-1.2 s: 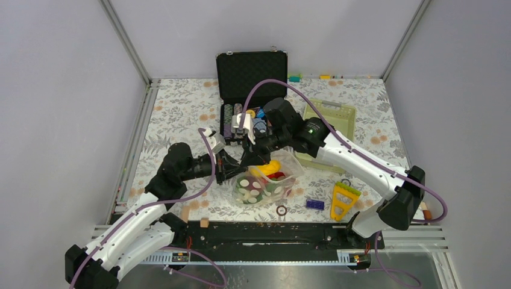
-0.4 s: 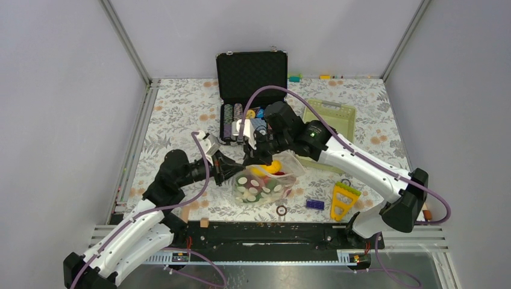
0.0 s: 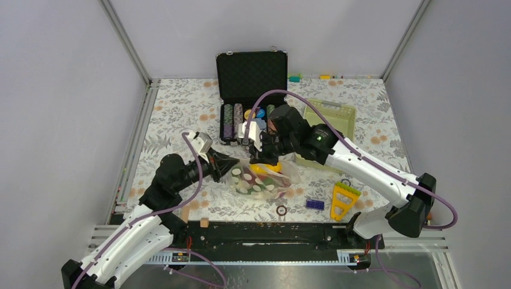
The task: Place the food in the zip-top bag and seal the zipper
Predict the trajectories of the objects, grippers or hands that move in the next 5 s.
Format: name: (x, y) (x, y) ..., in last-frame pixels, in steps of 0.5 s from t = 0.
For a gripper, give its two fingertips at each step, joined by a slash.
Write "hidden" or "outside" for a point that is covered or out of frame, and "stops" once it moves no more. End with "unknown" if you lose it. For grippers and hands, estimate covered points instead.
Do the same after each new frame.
polka-dot zip-top bag with food: (259, 179) (250, 173) (244, 169) (242, 168) (243, 168) (238, 169) (226, 168) (215, 166) (210, 159) stops
robot's left gripper: (238, 158)/(238, 158) (227, 148)/(227, 148) (219, 145)/(219, 145) (210, 144)/(210, 144) (209, 144)/(210, 144) (205, 144)/(205, 144) (189, 148)/(190, 148) (176, 153)/(176, 152) (159, 164)/(175, 148) (166, 156)/(185, 140) (200, 145)/(220, 140)
robot's right gripper: (251, 160)/(251, 160) (261, 157)/(261, 157) (268, 158)/(268, 158) (276, 160)/(276, 160) (282, 160)/(282, 160) (277, 162)/(277, 162) (264, 153)/(264, 153) (245, 137)/(246, 137) (232, 135)/(248, 123) (264, 123)/(286, 118) (332, 146)/(354, 155)

